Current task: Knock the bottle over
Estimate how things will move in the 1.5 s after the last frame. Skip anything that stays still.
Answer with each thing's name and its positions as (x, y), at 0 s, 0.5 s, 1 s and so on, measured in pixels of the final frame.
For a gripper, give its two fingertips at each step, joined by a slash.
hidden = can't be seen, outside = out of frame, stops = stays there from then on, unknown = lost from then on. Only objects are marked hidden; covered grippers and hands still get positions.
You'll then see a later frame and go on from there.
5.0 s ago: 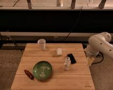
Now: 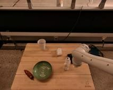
robot's right gripper: (74, 68)/(74, 66) (74, 67)/(73, 66) (72, 67)/(71, 65) (70, 67)/(69, 66)

